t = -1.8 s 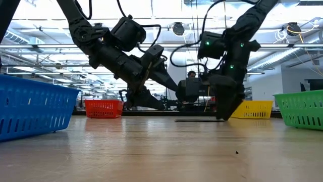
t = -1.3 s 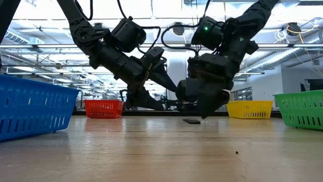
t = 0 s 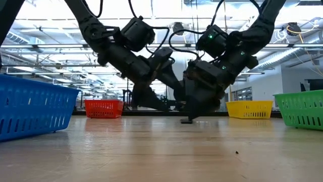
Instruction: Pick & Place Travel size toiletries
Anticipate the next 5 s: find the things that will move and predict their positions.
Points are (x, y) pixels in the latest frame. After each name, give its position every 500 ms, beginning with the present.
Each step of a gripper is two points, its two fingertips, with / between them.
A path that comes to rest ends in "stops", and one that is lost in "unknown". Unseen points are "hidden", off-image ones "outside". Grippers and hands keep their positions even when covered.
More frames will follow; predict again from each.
robot's left gripper: (170, 111)/(184, 93) (178, 123)/(192, 105) (187, 122)/(197, 102) (172, 139)/(186, 124) (178, 135)/(193, 119) (187, 127)/(200, 107) (197, 95)/(202, 66) (177, 103)/(182, 70) (164, 139)/(179, 120) (186, 125)/(200, 104) (186, 114)/(195, 91)
robot's right gripper: (184, 105)/(189, 114) (190, 110)/(192, 116) (190, 103)/(190, 110) (198, 108)/(198, 108) (192, 125)/(192, 124) (189, 124)/(189, 122) (186, 122)/(187, 121) (187, 118)/(187, 118) (192, 115)/(187, 117) (187, 118)/(186, 119) (196, 132)/(196, 129)

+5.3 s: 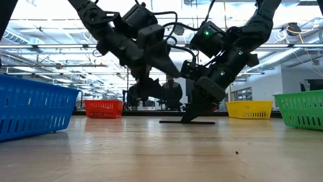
black comb: (187, 122) (184, 122) (192, 123) (199, 123) (199, 123) (200, 124) (195, 123) stops
robot's left gripper: (174, 99)/(181, 77) (152, 116)/(163, 112) (166, 130)/(178, 118) (168, 133)/(179, 120) (178, 127)/(187, 110) (181, 126)/(181, 97) (177, 116)/(176, 84) (175, 126)/(184, 112) (173, 136)/(178, 117) (180, 119)/(182, 91) (186, 100)/(180, 64)
robot's right gripper: (199, 135)/(199, 133) (199, 134)/(199, 134) (184, 118)/(185, 118) (190, 103)/(189, 106) (196, 133)/(197, 128) (200, 137)/(199, 131) (200, 137)/(199, 131) (200, 137)/(199, 131) (200, 136)/(199, 132) stops

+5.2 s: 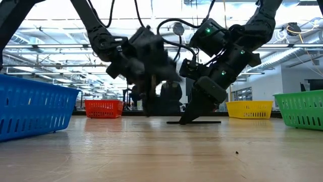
black comb: (194, 122) (193, 123) (183, 123) (172, 123) (170, 123) stops
robot's left gripper: (182, 110)/(182, 80) (176, 121)/(183, 104) (163, 129)/(166, 103) (164, 107)/(168, 84) (159, 120)/(167, 104) (172, 126)/(180, 106) (188, 103)/(187, 72) (150, 124)/(162, 108) (150, 124)/(164, 106) (175, 113)/(183, 83) (156, 137)/(166, 111)
robot's right gripper: (198, 136)/(198, 131) (198, 136)/(198, 131) (201, 137)/(200, 133) (202, 138)/(200, 133) (196, 134)/(193, 129) (193, 130)/(188, 127) (193, 130)/(189, 127) (189, 126)/(183, 123) (188, 126)/(183, 123) stops

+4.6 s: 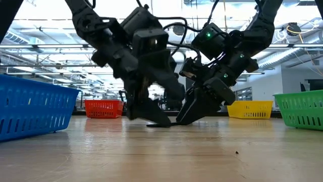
black comb: (169, 124) (169, 124) (174, 123) (177, 122) (177, 122) (177, 123) (177, 123) (177, 123) (176, 123) (185, 122) (191, 123)
robot's left gripper: (172, 125)/(182, 95) (152, 139)/(161, 114) (147, 141)/(155, 120) (154, 128)/(161, 105) (158, 109)/(165, 95) (166, 123)/(170, 108) (171, 121)/(173, 99) (168, 120)/(174, 100) (171, 131)/(179, 109) (187, 109)/(191, 79) (187, 109)/(191, 80)
robot's right gripper: (188, 125)/(183, 123) (187, 125)/(182, 122) (183, 120)/(178, 119) (186, 123)/(182, 122) (187, 125)/(183, 123) (185, 125)/(184, 122) (185, 125)/(184, 122) (186, 126)/(185, 123) (186, 126)/(185, 123) (187, 126)/(185, 123) (191, 129)/(190, 127)

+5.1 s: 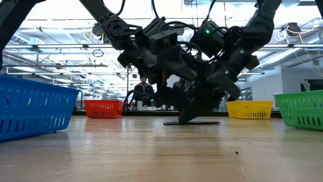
black comb: (192, 123) (198, 122) (201, 122) (201, 122) (210, 123) (196, 121) (195, 124) (203, 124) (217, 125) stops
robot's left gripper: (187, 109)/(190, 79) (175, 109)/(177, 80) (178, 110)/(184, 92) (186, 122)/(194, 106) (194, 129)/(199, 103) (190, 102)/(188, 66) (189, 104)/(187, 69) (185, 112)/(183, 83) (187, 119)/(188, 96) (195, 115)/(197, 93) (194, 116)/(196, 96)
robot's right gripper: (191, 129)/(191, 128) (186, 116)/(186, 116) (188, 108)/(188, 108) (201, 124)/(195, 118) (204, 138)/(199, 134) (207, 141)/(200, 136) (205, 140)/(205, 140) (194, 124)/(190, 123) (198, 107)/(189, 106) (220, 144)/(209, 136) (215, 138)/(206, 132)

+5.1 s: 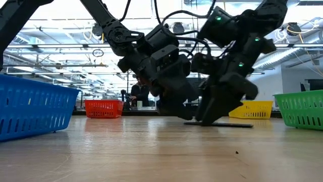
black comb: (219, 124) (241, 124) (242, 125) (222, 125) (203, 124) (204, 124) (205, 124) (204, 124) (200, 125) (194, 124) (188, 124)
robot's left gripper: (194, 117)/(196, 98) (199, 112)/(202, 93) (198, 113)/(200, 95) (197, 114)/(199, 97) (196, 115)/(199, 97) (192, 117)/(196, 101) (195, 118)/(194, 97) (194, 122)/(193, 101) (182, 126)/(182, 112) (180, 124)/(179, 107) (182, 115)/(183, 103)
robot's right gripper: (215, 133)/(208, 126) (236, 111)/(228, 109) (256, 121)/(246, 121) (236, 127)/(236, 127) (210, 123)/(210, 123) (204, 97)/(197, 98) (215, 141)/(210, 134) (217, 143)/(210, 135) (217, 140)/(210, 133) (231, 146)/(223, 138) (216, 139)/(211, 133)

